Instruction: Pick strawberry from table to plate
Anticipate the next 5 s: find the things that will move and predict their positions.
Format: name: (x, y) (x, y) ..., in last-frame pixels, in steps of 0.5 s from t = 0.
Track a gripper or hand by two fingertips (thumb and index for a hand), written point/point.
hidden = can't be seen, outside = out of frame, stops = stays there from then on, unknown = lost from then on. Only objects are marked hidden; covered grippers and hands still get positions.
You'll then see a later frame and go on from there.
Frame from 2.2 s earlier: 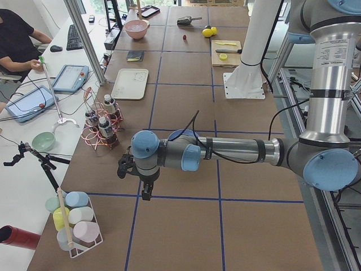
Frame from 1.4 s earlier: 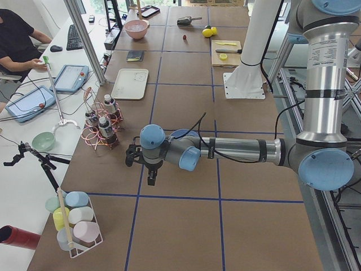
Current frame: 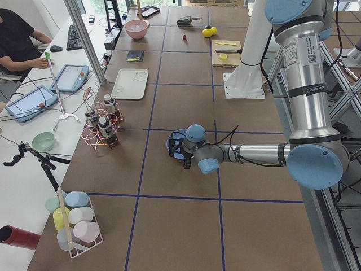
blue plate: (183, 145) (185, 143) (186, 141) (182, 129) (172, 102) (172, 84) (180, 81) stops
robot's left gripper: (185, 166)/(184, 152) (185, 164)/(185, 156) (186, 158)/(186, 156) (186, 145)/(186, 144) (168, 111)/(168, 110) (176, 90)/(175, 89) (186, 89)/(185, 88) (186, 92)/(184, 87) (178, 92)/(175, 80) (168, 91)/(166, 80) (159, 95)/(161, 84)
robot's right gripper: (174, 4)/(173, 1) (174, 4)/(174, 1) (173, 4)/(173, 1) (172, 4)/(172, 0) (173, 8)/(172, 5) (172, 10)/(172, 7) (171, 10)/(171, 7) (171, 11)/(171, 7) (171, 14)/(172, 11) (175, 24)/(175, 20) (180, 32)/(180, 27)

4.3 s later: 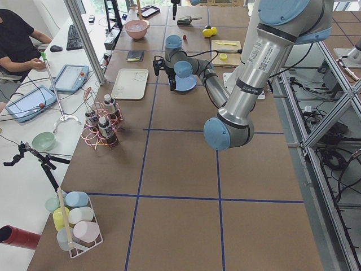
red strawberry: (184, 37) (184, 37) (184, 37) (184, 37) (184, 37) (184, 37) (184, 37) (183, 37) (179, 37) (178, 51) (178, 66)
reacher tool with green handle: (55, 91) (55, 92) (55, 92) (55, 92) (54, 92) (53, 92) (52, 91) (52, 90) (50, 87) stops
hand on the left: (44, 62)/(47, 65) (44, 63)/(48, 66) (44, 64)/(48, 67) (44, 64)/(49, 67) (44, 64)/(50, 67) (44, 64)/(51, 67) (42, 62)/(49, 64) (40, 59)/(46, 62) (38, 58)/(43, 61) stops
robot's left gripper: (172, 91)/(170, 79) (162, 94)/(163, 82) (155, 99)/(158, 88) (154, 101)/(157, 90) (153, 102)/(157, 91) (153, 103)/(156, 92) (153, 103)/(156, 92) (153, 102)/(156, 91) (148, 106)/(152, 95) (138, 120)/(146, 109) (138, 140)/(147, 128)
robot's right gripper: (174, 21)/(174, 17) (178, 30)/(178, 25) (182, 37)/(181, 32) (183, 39)/(182, 34) (183, 40)/(183, 36) (184, 40)/(183, 37) (184, 40)/(184, 37) (184, 39)/(184, 38) (180, 39)/(180, 38) (174, 50)/(174, 48) (177, 68)/(177, 65)

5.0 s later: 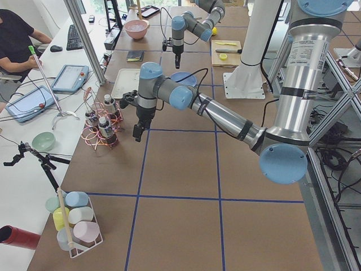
red strawberry: (178, 67) (179, 73) (180, 78) (182, 82) stops
robot's left gripper: (138, 141)/(147, 129) (136, 150)/(145, 137) (135, 151)/(145, 139) (135, 152)/(144, 140) (135, 153)/(144, 140) (134, 154)/(144, 141) (136, 161)/(145, 146) (142, 180)/(151, 163) (152, 197)/(160, 178) (155, 202)/(162, 182) (157, 203)/(163, 183)
robot's right gripper: (177, 69)/(178, 66) (181, 79)/(181, 76) (181, 83)/(182, 79) (182, 85)/(182, 82) (181, 85)/(182, 78) (177, 64)/(178, 56) (170, 33)/(170, 26) (172, 12)/(171, 7) (179, 4)/outside (183, 5)/(180, 2) (179, 6)/(178, 3)

